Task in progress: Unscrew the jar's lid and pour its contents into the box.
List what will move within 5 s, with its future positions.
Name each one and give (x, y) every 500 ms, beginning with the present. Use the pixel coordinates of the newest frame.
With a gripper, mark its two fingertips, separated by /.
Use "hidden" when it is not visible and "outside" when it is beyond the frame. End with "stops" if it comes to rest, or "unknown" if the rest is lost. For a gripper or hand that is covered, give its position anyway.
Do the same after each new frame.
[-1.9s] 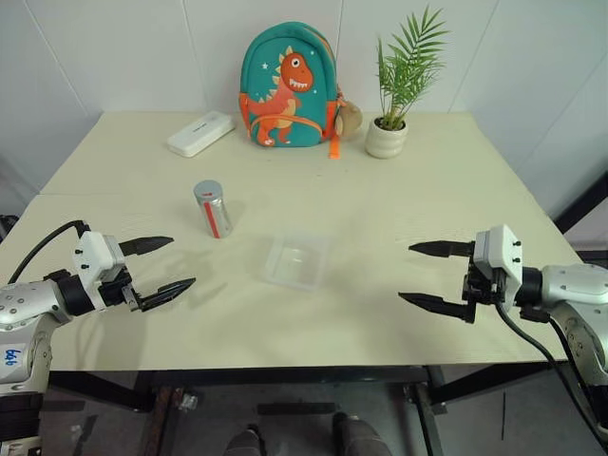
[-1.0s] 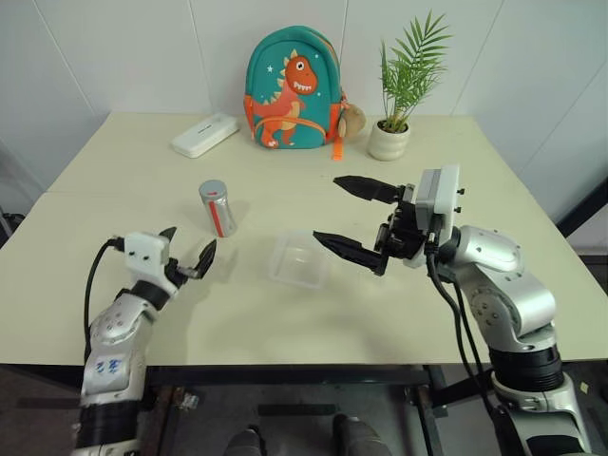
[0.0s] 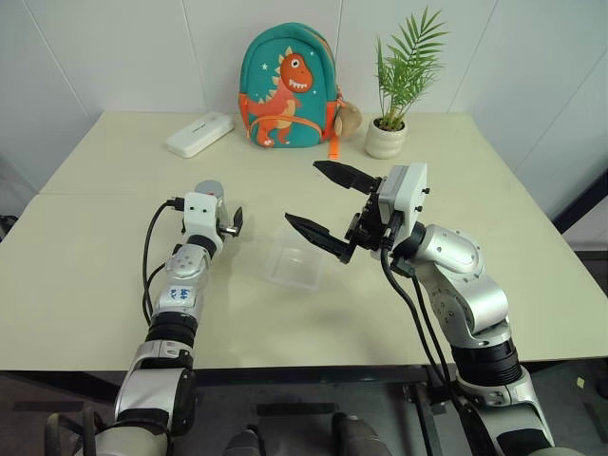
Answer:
silver jar with red stripe: (215, 212) (221, 211) (242, 216) (262, 220) (276, 223) (281, 228) (286, 243) (285, 249) (278, 244) (288, 239) (287, 241)
gray jar lid with red mark: (209, 191) (218, 191) (238, 193) (259, 195) (273, 197) (279, 201) (283, 215) (282, 220) (275, 215) (286, 210) (284, 212)
left gripper: (194, 204)/(240, 207) (206, 203)/(234, 205) (234, 206)/(255, 215) (262, 209)/(277, 225) (281, 210)/(292, 230) (289, 215)/(298, 234) (295, 228)/(303, 252) (294, 235)/(302, 261) (288, 230)/(295, 254) (298, 225)/(306, 248) (297, 227)/(304, 250)
right gripper: (313, 163)/(285, 214) (313, 163)/(284, 214) (299, 167)/(271, 212) (285, 171)/(257, 209) (277, 176)/(253, 205) (278, 183)/(260, 209) (274, 196)/(268, 226) (276, 195)/(275, 229) (289, 164)/(279, 206) (271, 177)/(256, 221) (304, 175)/(289, 216)

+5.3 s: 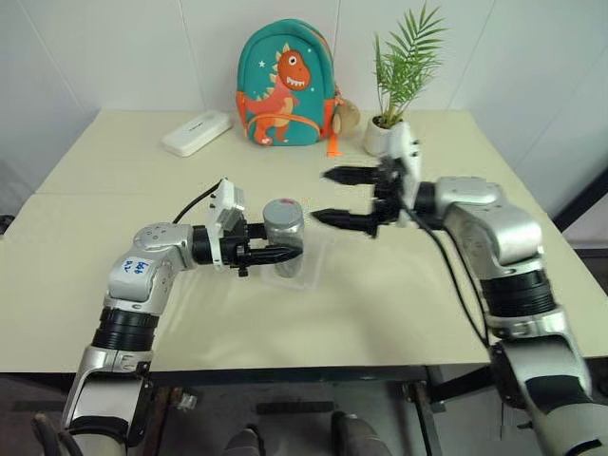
right gripper: (323, 174)/(310, 214) (312, 183)/(299, 219) (276, 189)/(264, 228) (276, 191)/(263, 229) (284, 192)/(271, 229) (279, 192)/(267, 230) (285, 194)/(275, 232) (295, 196)/(287, 234) (275, 190)/(265, 228) (269, 191)/(258, 229) (276, 189)/(265, 227)

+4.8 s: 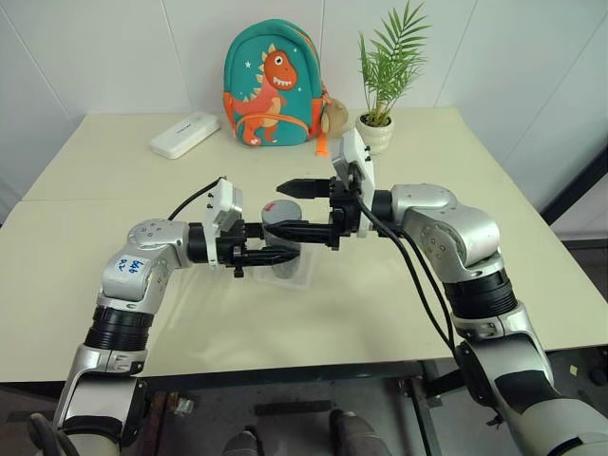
silver jar with red stripe: (283, 243) (283, 244) (283, 244) (279, 241) (267, 242) (262, 237) (257, 218) (233, 207) (249, 192) (277, 188) (231, 187)
gray jar lid with red mark: (281, 215) (281, 216) (281, 217) (276, 158) (386, 231) (386, 282) (385, 282) (388, 283) stops
left gripper: (294, 230)/(300, 254) (294, 231)/(300, 255) (294, 232)/(300, 256) (290, 229)/(296, 253) (277, 231)/(284, 253) (272, 227)/(280, 248) (267, 207)/(275, 227) (241, 197)/(247, 217) (257, 181)/(264, 196) (286, 191)/(293, 185) (232, 187)/(248, 186)
right gripper: (275, 189)/(264, 227) (277, 189)/(267, 228) (269, 196)/(258, 236) (265, 148)/(257, 162) (382, 216)/(366, 236) (403, 252)/(375, 271) (384, 223)/(366, 259) (367, 204)/(348, 249) (369, 216)/(349, 255) (364, 215)/(342, 250) (361, 214)/(341, 253)

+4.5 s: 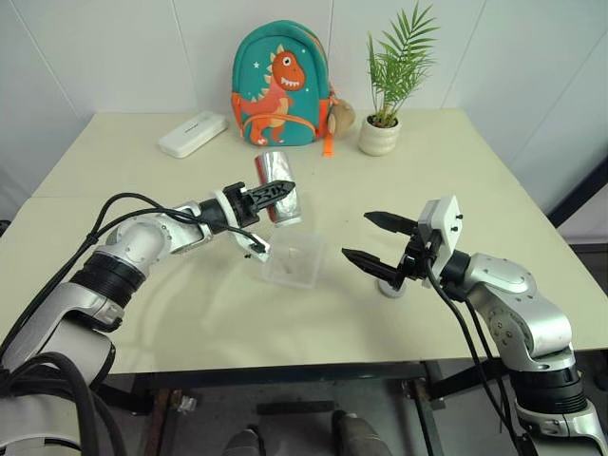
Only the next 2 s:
silver jar with red stripe: (278, 188) (228, 187) (178, 186) (154, 215) (151, 221)
left gripper: (288, 192)/(295, 184) (228, 187)/(244, 187) (168, 181)/(193, 189) (141, 205)/(169, 211) (127, 225)/(170, 232)
right gripper: (364, 215)/(341, 250) (360, 214)/(341, 253) (357, 213)/(340, 256) (348, 209)/(334, 257) (349, 210)/(335, 257)

